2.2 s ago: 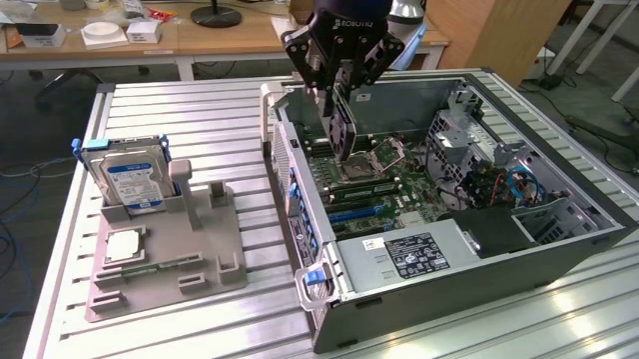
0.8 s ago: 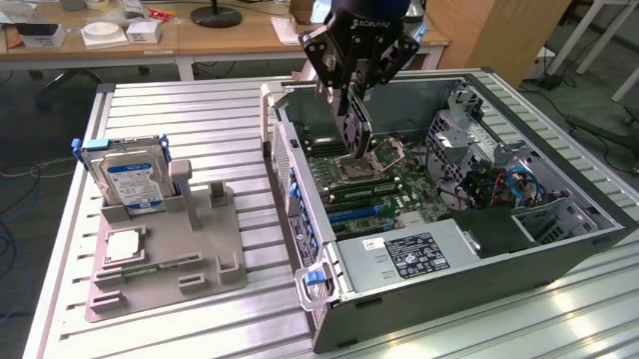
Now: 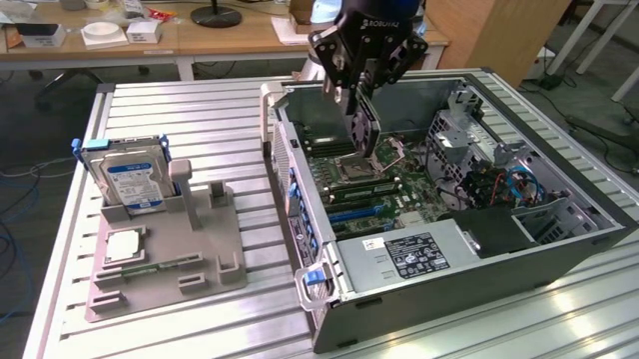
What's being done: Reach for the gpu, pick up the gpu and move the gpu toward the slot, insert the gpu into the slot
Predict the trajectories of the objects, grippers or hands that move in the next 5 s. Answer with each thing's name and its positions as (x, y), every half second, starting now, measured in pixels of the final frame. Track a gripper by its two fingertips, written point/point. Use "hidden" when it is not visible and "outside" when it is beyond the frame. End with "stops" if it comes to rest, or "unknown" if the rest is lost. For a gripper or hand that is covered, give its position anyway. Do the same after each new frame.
graphics card: (355, 110) (360, 109) (365, 108) (370, 107) (375, 107) (379, 107) (384, 106) (389, 105) (394, 105) (399, 104) (403, 104)
gripper: (359, 112)/(347, 113) (364, 111)/(352, 112) (369, 111)/(357, 112) (373, 111)/(362, 111) (378, 110)/(366, 111) (383, 110)/(371, 111) (388, 109)/(376, 110) (393, 109)/(382, 109) (399, 108)/(387, 109) (404, 108)/(393, 108) (409, 107)/(398, 108)

